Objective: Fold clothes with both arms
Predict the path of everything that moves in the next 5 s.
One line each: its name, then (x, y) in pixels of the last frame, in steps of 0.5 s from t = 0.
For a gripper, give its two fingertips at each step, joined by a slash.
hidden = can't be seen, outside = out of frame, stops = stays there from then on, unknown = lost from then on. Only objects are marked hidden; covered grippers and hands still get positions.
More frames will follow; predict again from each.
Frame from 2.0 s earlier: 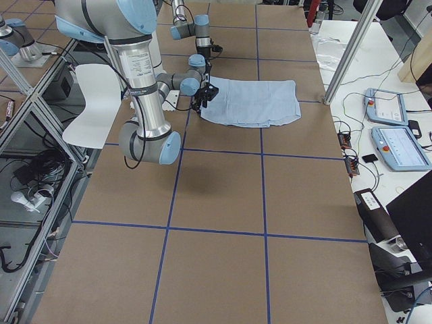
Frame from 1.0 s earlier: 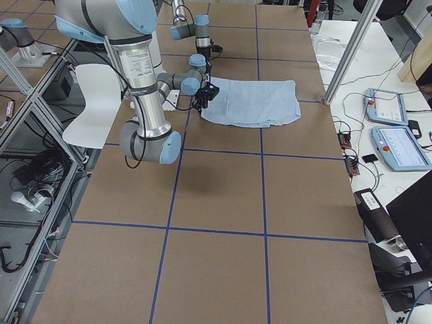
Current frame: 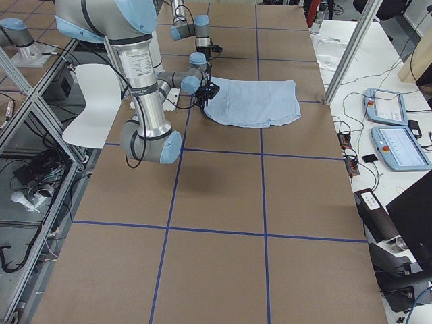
light blue shirt: (250, 103) (249, 101) (247, 100) (236, 99) (222, 98) (219, 98) (224, 98) (229, 98) (232, 99) stops
robot's left gripper: (206, 81)/(206, 81) (206, 78)/(206, 79) (204, 70)/(204, 70) (197, 65)/(197, 65) (183, 58)/(183, 58) (180, 54)/(181, 54) (205, 53)/(205, 53) (226, 64)/(226, 64) (235, 66)/(235, 66) (245, 70)/(245, 70) (248, 74)/(248, 74)
robot's right gripper: (202, 109)/(202, 109) (204, 104)/(204, 104) (202, 99)/(202, 99) (192, 93)/(192, 93) (180, 82)/(180, 82) (184, 80)/(184, 80) (208, 83)/(208, 83) (233, 90)/(233, 90) (243, 88)/(243, 88) (250, 93)/(250, 93) (252, 95)/(252, 95)

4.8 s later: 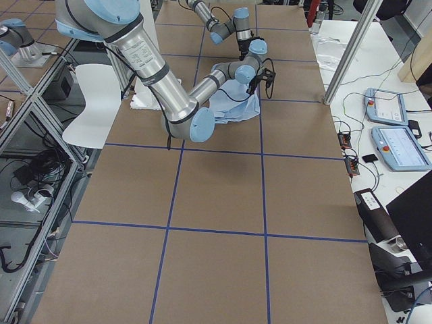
robot's left gripper: (248, 73)/(248, 73) (247, 74)/(249, 74) (250, 68)/(257, 69) (253, 58)/(260, 59) (261, 42)/(265, 44) (265, 20)/(265, 25) outside/(260, 5) outside/(250, 1) outside/(247, 3) outside/(243, 3) outside/(241, 0)
robot's right gripper: (251, 95)/(251, 96) (254, 93)/(252, 97) (258, 86)/(253, 98) (262, 85)/(258, 98) (272, 102)/(272, 115) (277, 137)/(281, 153) (259, 176)/(264, 196) (250, 192)/(253, 214) (241, 202)/(243, 224) (240, 204)/(241, 227) (239, 203)/(239, 227)

